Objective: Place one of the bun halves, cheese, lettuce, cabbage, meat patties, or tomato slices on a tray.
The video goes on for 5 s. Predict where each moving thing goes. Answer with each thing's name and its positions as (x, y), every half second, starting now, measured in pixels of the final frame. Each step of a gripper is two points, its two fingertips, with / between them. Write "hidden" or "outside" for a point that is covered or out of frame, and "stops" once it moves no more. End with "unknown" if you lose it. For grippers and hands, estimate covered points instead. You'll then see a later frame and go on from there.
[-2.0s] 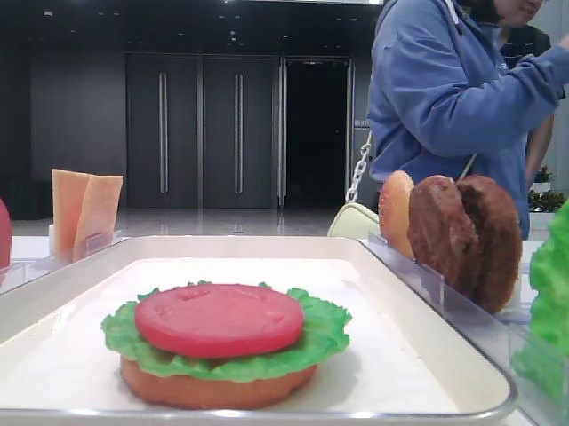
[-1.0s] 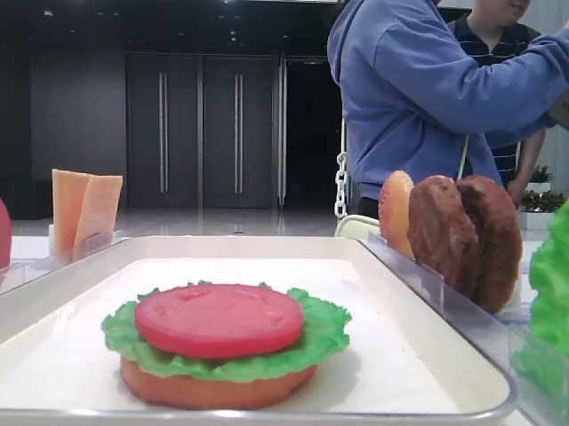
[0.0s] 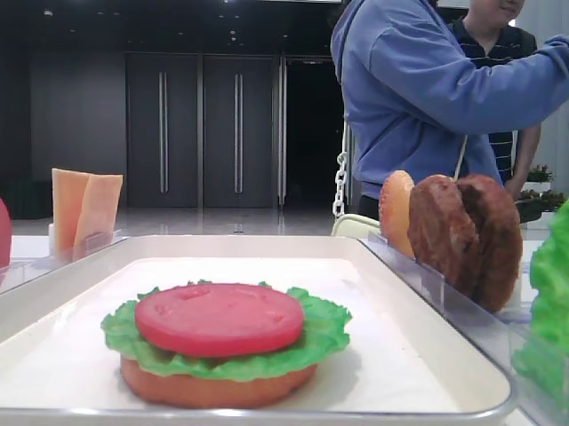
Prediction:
robot's right gripper: outside outside outside outside (472, 106)/(554, 116) (375, 106)/(456, 118) (348, 147)/(428, 156) (352, 170)/(430, 176) (366, 172)/(443, 178) (358, 197)/(436, 204) (359, 215)/(437, 221)

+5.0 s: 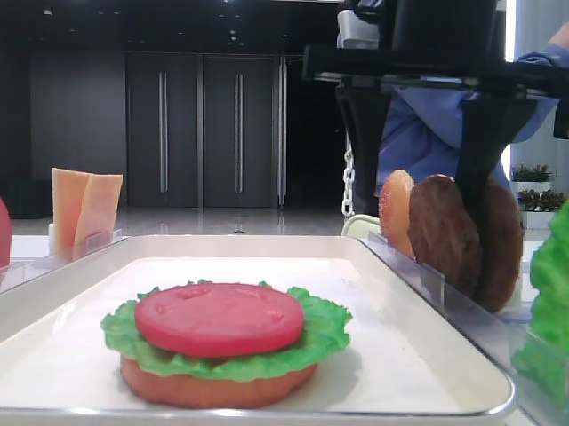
brown meat patty: (444, 238) (444, 238) (442, 238) (442, 232) (437, 196) (380, 124) (269, 89) (156, 107) (95, 153) (148, 208) (179, 246)
robot's right gripper: (359, 212)/(436, 217) (367, 235)/(442, 237) (402, 236)/(426, 235) (409, 230)/(431, 229) (414, 206)/(436, 205) (364, 101)/(388, 107) (254, 53)/(278, 70) (158, 71)/(184, 98) (112, 117)/(135, 145) (166, 174)/(186, 198) (179, 213)/(199, 237)

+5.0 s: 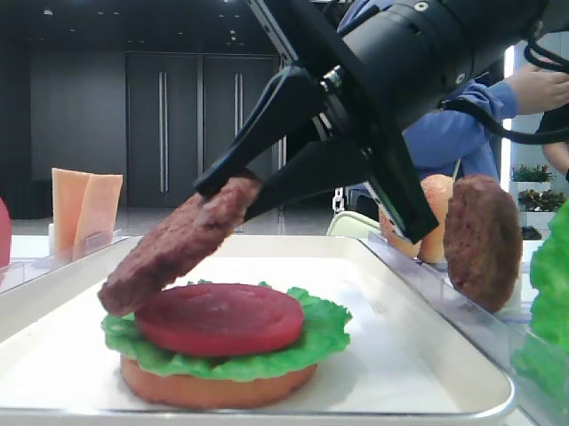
brown meat patty: (179, 246) (188, 251) (204, 270) (216, 297) stops
robot's right gripper: (179, 213)/(199, 237) (187, 217)/(207, 241) (185, 217)/(236, 275) (238, 198)/(295, 247) (367, 156)/(422, 190) outside outside stops

